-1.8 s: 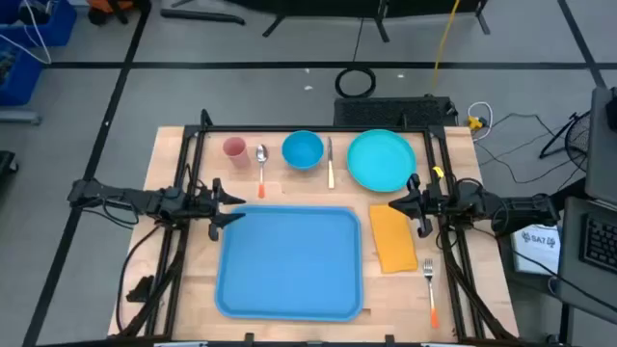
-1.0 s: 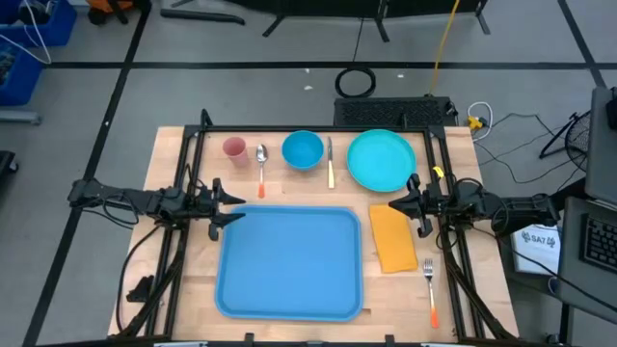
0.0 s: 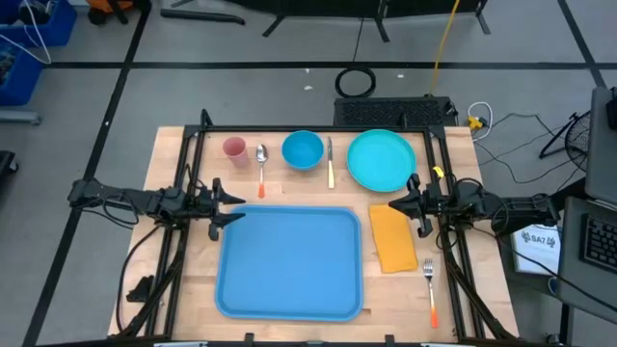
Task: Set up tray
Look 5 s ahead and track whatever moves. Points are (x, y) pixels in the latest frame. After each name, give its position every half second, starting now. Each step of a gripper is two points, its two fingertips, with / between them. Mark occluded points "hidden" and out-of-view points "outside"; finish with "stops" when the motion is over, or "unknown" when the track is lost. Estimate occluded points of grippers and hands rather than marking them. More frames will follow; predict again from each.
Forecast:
robot's left gripper: (246, 203)/(246, 215) (240, 185)/(241, 198) (223, 160)/(230, 169) (195, 154)/(203, 158) (197, 140)/(199, 140) (209, 146)/(209, 146) (223, 150)/(233, 151) (223, 151)/(234, 152) (226, 148)/(236, 148) (213, 144)/(225, 145) (214, 145)/(226, 147)
robot's right gripper: (388, 206)/(388, 206) (388, 206)/(388, 206) (389, 203)/(389, 203) (395, 174)/(395, 174) (395, 174)/(395, 174) (392, 179)/(392, 179) stops

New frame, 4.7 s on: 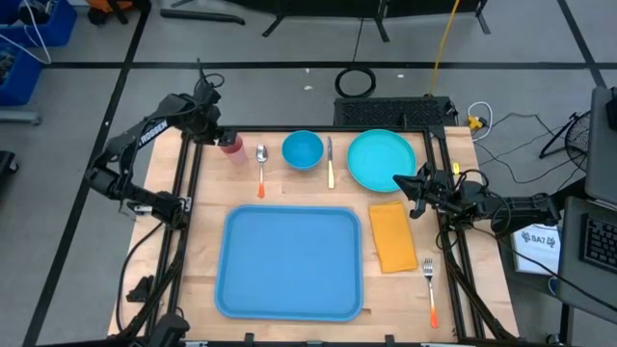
pink cup: (233, 148) (234, 149) (234, 149) (235, 159) (236, 181) (238, 204) (239, 216) (240, 221) stops
robot's left gripper: (215, 145)/(227, 146) (215, 143)/(227, 144) (218, 146)/(230, 147) (222, 149)/(222, 149) (221, 168)/(221, 168) (224, 200)/(224, 200) (231, 210)/(231, 211) (230, 216)/(230, 216) (230, 214)/(234, 217) (228, 216)/(234, 221) (227, 216)/(235, 223)

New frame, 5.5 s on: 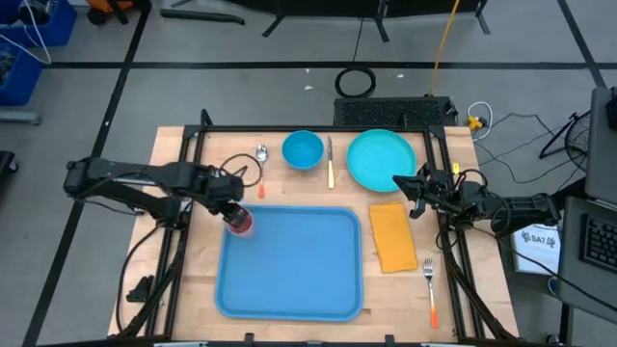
robot's left gripper: (228, 210)/(236, 216) (241, 164)/(249, 171) (252, 181)/(255, 190) (248, 185)/(249, 194) (248, 186)/(249, 195) stops
robot's right gripper: (392, 179)/(392, 179) (393, 178)/(393, 178) (405, 169)/(405, 169) (409, 153)/(409, 153) (422, 141)/(426, 140) (414, 155)/(417, 154) (418, 165)/(421, 165) (418, 166)/(426, 164) (413, 163)/(421, 162) (410, 165)/(418, 164) (404, 165)/(407, 165)

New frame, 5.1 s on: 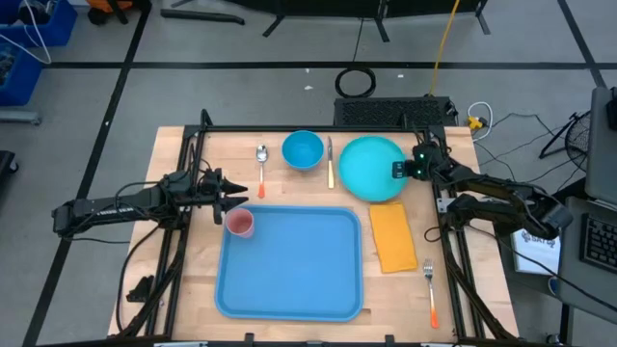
teal plate: (373, 169) (364, 172) (347, 206) (329, 249) (311, 264) (294, 273) (288, 274) stops
robot's left gripper: (249, 190)/(249, 199) (249, 190)/(249, 199) (249, 190)/(249, 199) (249, 190)/(249, 198) (249, 190)/(249, 198) (249, 190)/(249, 198) (249, 190)/(249, 198) (249, 190)/(249, 198) (249, 192)/(249, 200) (255, 214)/(255, 215) (284, 255)/(284, 255)
robot's right gripper: (404, 164)/(405, 164) (392, 156)/(392, 156) (371, 183)/(371, 183) (343, 216)/(343, 216) (317, 232)/(317, 232) (301, 234)/(301, 234) (297, 238)/(298, 235) (293, 240)/(295, 232) (294, 232)/(297, 222) (315, 201)/(319, 190) (353, 185)/(358, 175)

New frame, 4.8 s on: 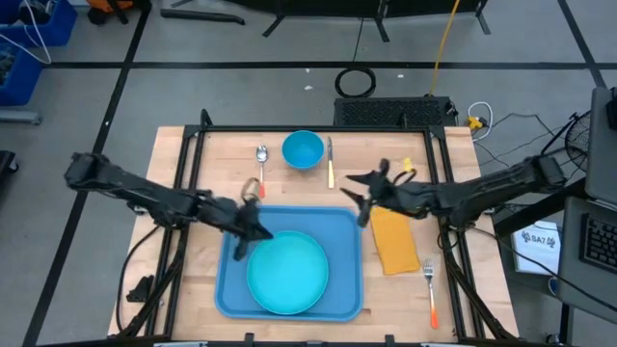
teal plate: (287, 273) (287, 273) (284, 274) (281, 275) (278, 276) (274, 275) stops
robot's left gripper: (273, 238)/(273, 238) (288, 270)/(288, 270) (294, 282)/(294, 282) (285, 284)/(285, 284) (271, 289)/(271, 289) (271, 291)/(271, 291) (298, 265)/(298, 267) (283, 167)/(284, 168) (282, 145)/(284, 146) (273, 140)/(281, 143) (276, 150)/(283, 153)
robot's right gripper: (341, 187)/(346, 177) (357, 186)/(362, 176) (357, 187)/(361, 178) (357, 193)/(360, 183) (357, 193)/(360, 183) (357, 193)/(360, 183) (357, 188)/(360, 178) stops

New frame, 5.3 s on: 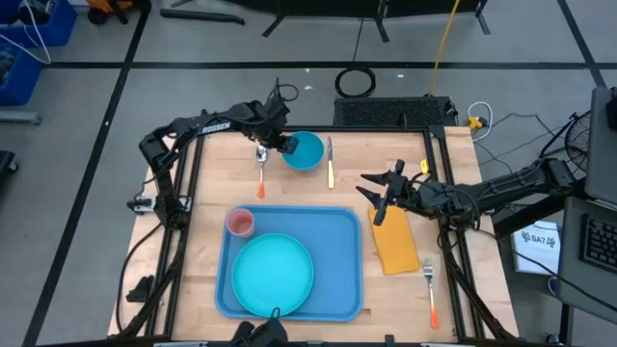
blue bowl: (303, 150) (303, 152) (298, 171) (281, 225) (270, 275) (267, 277) stops
robot's left gripper: (280, 147)/(287, 150) (281, 152)/(288, 154) (288, 153)/(289, 153) (271, 214)/(271, 214) (257, 257)/(257, 257) (251, 260)/(252, 260) (252, 256)/(252, 257) (251, 253)/(254, 258) (258, 235)/(261, 240) (260, 195)/(263, 201) (262, 196)/(264, 201)
robot's right gripper: (357, 185)/(361, 175) (357, 185)/(361, 175) (357, 185)/(361, 175) (357, 185)/(361, 175) (357, 185)/(361, 176) (357, 185)/(361, 176) (356, 186)/(361, 176) (356, 186)/(361, 176) (357, 186)/(361, 176) (373, 186)/(377, 177) (388, 187)/(394, 181)

